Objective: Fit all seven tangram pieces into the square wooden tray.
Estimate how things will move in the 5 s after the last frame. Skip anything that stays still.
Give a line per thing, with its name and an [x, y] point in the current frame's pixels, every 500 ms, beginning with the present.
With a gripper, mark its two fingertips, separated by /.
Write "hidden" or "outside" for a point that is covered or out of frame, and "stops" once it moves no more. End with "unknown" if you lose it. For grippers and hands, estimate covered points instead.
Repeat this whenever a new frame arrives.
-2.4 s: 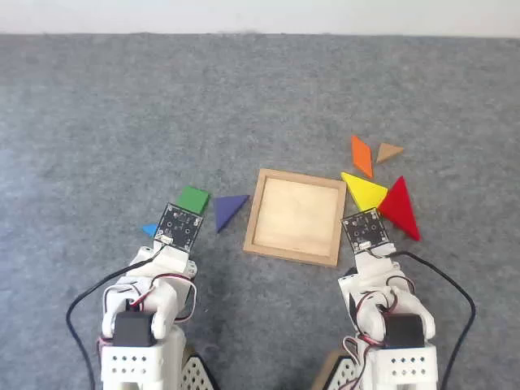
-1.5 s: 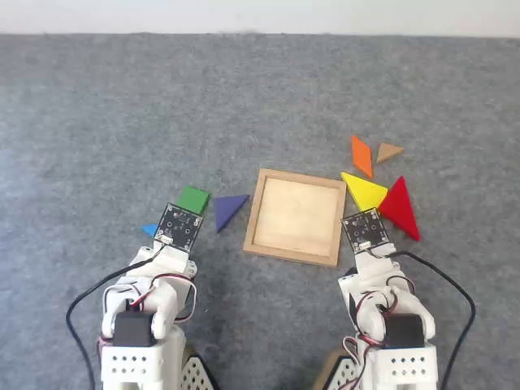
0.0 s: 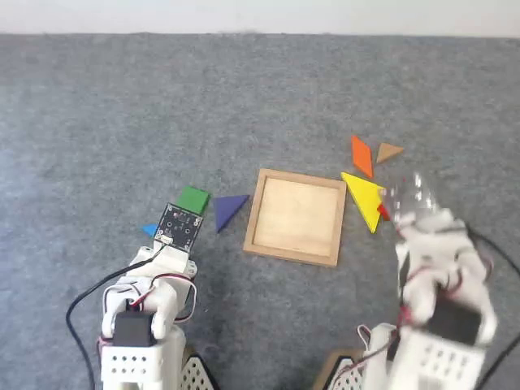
red large triangle: [400, 208] [400, 208] [400, 208] [398, 207] [397, 206] [397, 206] [408, 207] [374, 207] [305, 207] [270, 208] [275, 207]
right gripper: [402, 226]/[411, 225] [391, 213]/[410, 209] [379, 201]/[409, 193] [380, 204]/[409, 196] [383, 211]/[407, 203] [385, 209]/[409, 203] [397, 208]/[420, 203] [363, 208]/[386, 203] [294, 207]/[318, 202] [259, 210]/[285, 207] [259, 209]/[288, 207]

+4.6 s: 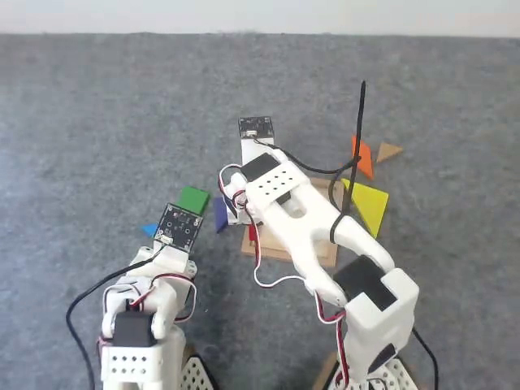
red large triangle: [265, 209] [277, 206] [277, 206] [277, 206] [276, 206] [273, 205] [272, 205] [272, 205] [271, 206] [271, 206] [269, 212]
right gripper: [253, 210]/[279, 208] [260, 209]/[290, 206] [277, 202]/[305, 197] [291, 206]/[308, 202] [299, 210]/[307, 207] [289, 214]/[297, 211] [293, 204]/[300, 200] [296, 190]/[303, 188] [290, 200]/[297, 197] [297, 189]/[305, 187] [294, 192]/[301, 189]

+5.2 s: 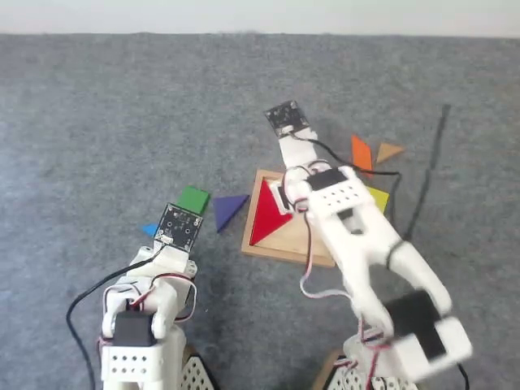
yellow large triangle: [368, 203] [368, 203] [367, 203] [367, 203] [371, 203] [382, 203] [379, 227] [380, 226] [378, 224] [371, 218] [364, 212]
right gripper: [292, 193]/[300, 190] [354, 188]/[368, 185] [355, 196]/[373, 189] [356, 205]/[379, 193] [360, 207]/[385, 194] [370, 201]/[392, 190] [369, 203]/[393, 194] [370, 231]/[395, 218] [371, 232]/[391, 219] [372, 230]/[388, 219] [362, 219]/[382, 206]

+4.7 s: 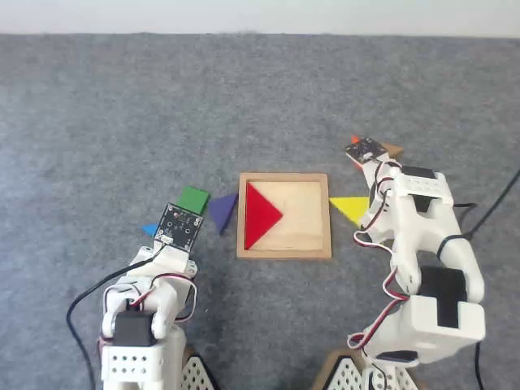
red large triangle: [258, 215] [258, 215] [258, 215] [258, 215] [258, 215] [258, 215] [258, 215] [258, 214] [255, 207] [251, 200] [249, 196]
yellow large triangle: [366, 212] [362, 211] [366, 205] [371, 203] [374, 200] [379, 206] [361, 201] [294, 198] [284, 201] [275, 204] [269, 207]
square wooden tray: [284, 215] [284, 215] [284, 215] [284, 215] [284, 215] [284, 215] [284, 215] [284, 214] [280, 209] [277, 204] [275, 202]
right gripper: [372, 228]/[387, 218] [356, 213]/[379, 198] [355, 211]/[378, 196] [359, 209]/[381, 195] [364, 208]/[382, 196] [368, 205]/[383, 197] [351, 199]/[365, 191] [287, 207]/[297, 195] [280, 208]/[287, 193] [272, 210]/[277, 192] [269, 202]/[273, 182]

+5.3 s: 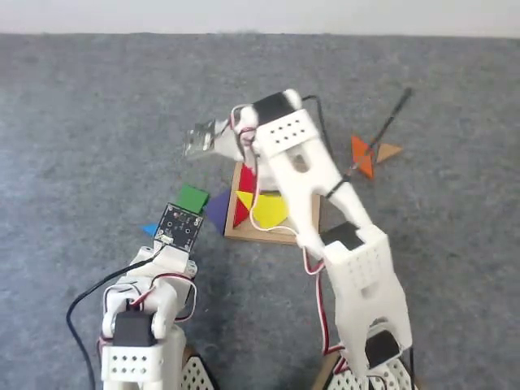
red large triangle: [249, 196] [249, 196] [249, 196] [249, 196] [249, 196] [249, 196] [250, 196] [250, 195] [252, 194] [259, 192] [261, 191]
yellow large triangle: [269, 208] [269, 208] [269, 208] [266, 210] [264, 211] [262, 213] [269, 207] [276, 201] [282, 193] [286, 173] [287, 169]
square wooden tray: [275, 202] [275, 202] [275, 202] [275, 202] [275, 202] [275, 202] [275, 201] [275, 200] [277, 199] [285, 195] [287, 194]
right gripper: [271, 189]/[275, 169] [267, 175]/[276, 166] [290, 219]/[297, 214] [291, 214]/[298, 210] [293, 210]/[300, 206] [294, 206]/[301, 202] [281, 213]/[288, 209] [269, 220]/[275, 216] [261, 223]/[267, 218] [272, 206]/[278, 201] [307, 200]/[315, 197]

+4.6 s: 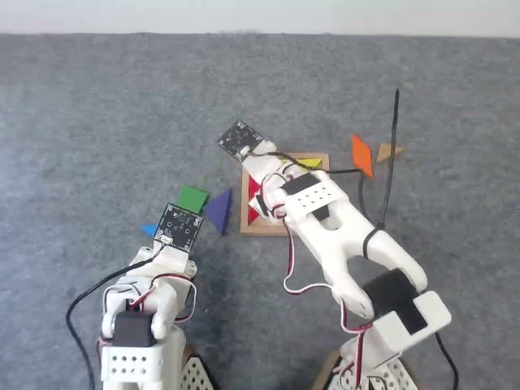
orange parallelogram: [362, 156] [362, 156] [362, 156] hidden hidden [378, 204] hidden [371, 220] hidden [370, 221] hidden
right gripper: [274, 202]/[280, 197] [316, 200]/[323, 196] [347, 179]/[362, 176] [354, 162]/[375, 159] [358, 172]/[379, 169] [368, 196]/[387, 194] [370, 211]/[391, 210] [368, 212]/[389, 210] [352, 213]/[372, 210] [354, 217]/[371, 214] [349, 216]/[366, 214]

